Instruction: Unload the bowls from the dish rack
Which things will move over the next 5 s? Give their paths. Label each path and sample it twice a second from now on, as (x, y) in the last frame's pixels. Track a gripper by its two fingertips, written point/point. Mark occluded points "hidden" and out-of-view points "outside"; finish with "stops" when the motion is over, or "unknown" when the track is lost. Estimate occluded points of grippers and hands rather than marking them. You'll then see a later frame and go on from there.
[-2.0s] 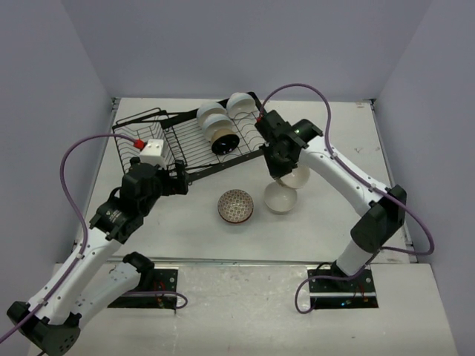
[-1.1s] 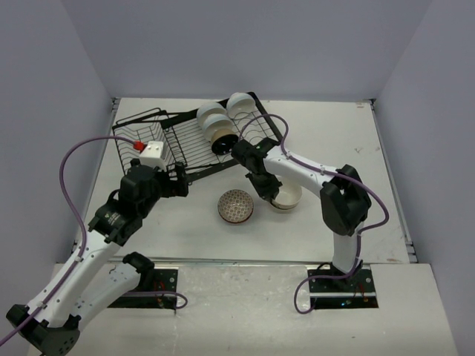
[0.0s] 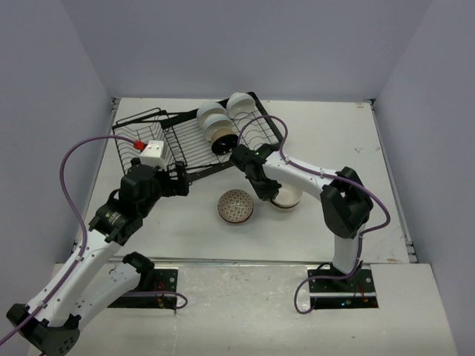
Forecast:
robot's left gripper: (160, 172)/(188, 175) (161, 172)/(189, 175) (161, 173)/(189, 175) (162, 173)/(190, 176) (162, 173)/(190, 176) (153, 173)/(182, 173) (130, 172)/(160, 166) (136, 173)/(166, 168) (140, 171)/(170, 167) (144, 172)/(173, 169) (145, 171)/(174, 169)
robot's right gripper: (273, 198)/(274, 198) (271, 198)/(275, 196) (271, 196)/(275, 194) (272, 198)/(272, 198) (269, 196)/(274, 194) (223, 161)/(247, 158) (218, 139)/(230, 153) (221, 136)/(223, 142) (219, 132)/(220, 134) stops

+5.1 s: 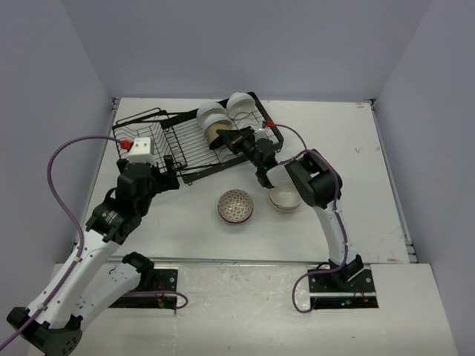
tan bowl with black interior: (220, 136) (221, 139) (220, 121) (264, 154) (304, 185) (295, 186) (289, 189) stops
robot's left gripper: (145, 171)/(174, 169) (145, 171)/(175, 169) (145, 171)/(175, 169) (145, 171)/(175, 169) (145, 172)/(174, 170) (146, 172)/(175, 171) (146, 172)/(175, 171) (146, 172)/(176, 171) (148, 173)/(177, 172) (196, 146)/(226, 152) (196, 118)/(214, 133)
robot's right gripper: (218, 131)/(218, 132) (220, 135)/(220, 136) (220, 118)/(220, 118) (267, 120)/(268, 120) (288, 188)/(289, 188) (280, 191)/(281, 190) (276, 193)/(277, 192) (273, 194)/(278, 191) (277, 192)/(278, 192) (287, 179)/(291, 179) (291, 182)/(302, 180)

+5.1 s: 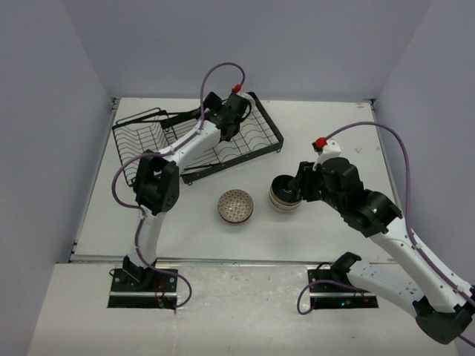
white bowl: hidden (217, 128) (217, 128) (218, 127) (219, 127) (220, 127) (222, 127) (225, 125) (226, 121) (223, 122) (241, 131)
robot's left gripper: (195, 114)/(214, 128) (207, 118)/(220, 130) (210, 118)/(217, 125) (207, 118)/(209, 121) (206, 120)/(208, 121) (208, 120)/(209, 121) (209, 121)/(211, 122) (209, 117)/(210, 118) (217, 113)/(218, 113) (221, 120)/(222, 120) (229, 127)/(230, 128)
robot's right gripper: (290, 183)/(301, 182) (287, 184)/(298, 182) (284, 185)/(295, 183) (283, 185)/(293, 183) (283, 185)/(293, 183) (283, 185)/(292, 183) (282, 185)/(292, 183) (282, 185)/(290, 183) (281, 185)/(290, 183) (282, 182)/(295, 180) (279, 177)/(295, 175)

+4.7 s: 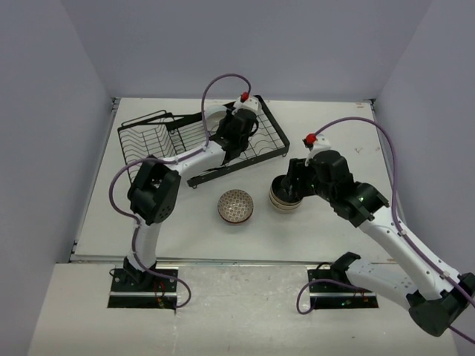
white bowl: (221, 123) (250, 134) (258, 142) (268, 146) (318, 160) (335, 172) stops
robot's left gripper: (222, 121)/(223, 122) (234, 129)/(235, 130) (240, 145)/(242, 145) (223, 136)/(249, 140) (192, 119)/(222, 118) (189, 129)/(218, 129) (197, 114)/(226, 119) (200, 101)/(219, 117) (196, 98)/(210, 110) (193, 98)/(209, 110) (204, 102)/(219, 115)
robot's right gripper: (283, 182)/(298, 179) (273, 167)/(289, 166) (268, 141)/(275, 140) (282, 146)/(283, 146) (348, 170)/(348, 170) (345, 177)/(353, 183) (355, 142)/(377, 159) (336, 148)/(358, 161) (336, 147)/(358, 159) stops

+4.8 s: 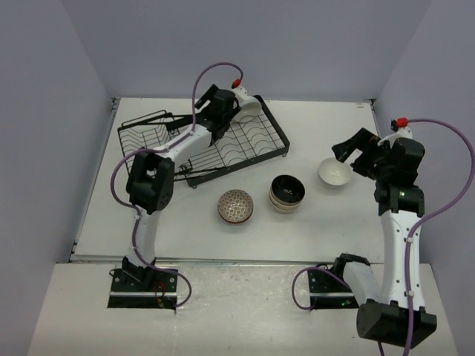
robot's left gripper: (201, 100)/(217, 113) (209, 106)/(220, 117) (209, 108)/(211, 110) (206, 108)/(207, 108) (205, 108)/(205, 108) (203, 108)/(203, 108) (205, 107)/(205, 107) (203, 107)/(204, 107) (205, 106)/(205, 106) (210, 105)/(210, 105) (211, 104)/(211, 105)
robot's right gripper: (335, 147)/(356, 158) (333, 146)/(354, 158) (331, 145)/(351, 156) (330, 144)/(350, 154) (328, 145)/(349, 155) (328, 145)/(348, 154) stops

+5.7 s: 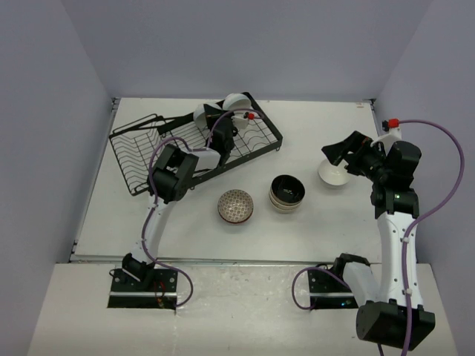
white bowl: (208, 116) (204, 116) (198, 115) (198, 114) (205, 115) (206, 116) (202, 115) (197, 113) (203, 107) (210, 85) (221, 59)
white bowl: (237, 105) (233, 104) (225, 101) (225, 100) (233, 103) (235, 105) (229, 104) (224, 102) (227, 104) (227, 104) hidden
robot's left gripper: (205, 104)/(205, 104) (199, 105)/(199, 106) (186, 107)/(187, 107) (190, 107)/(191, 107) (203, 107)/(203, 108) (203, 105)/(203, 106) (202, 105)/(202, 106) (198, 101)/(198, 102) (207, 99)/(207, 99) (205, 90)/(205, 90) (210, 53)/(210, 54)

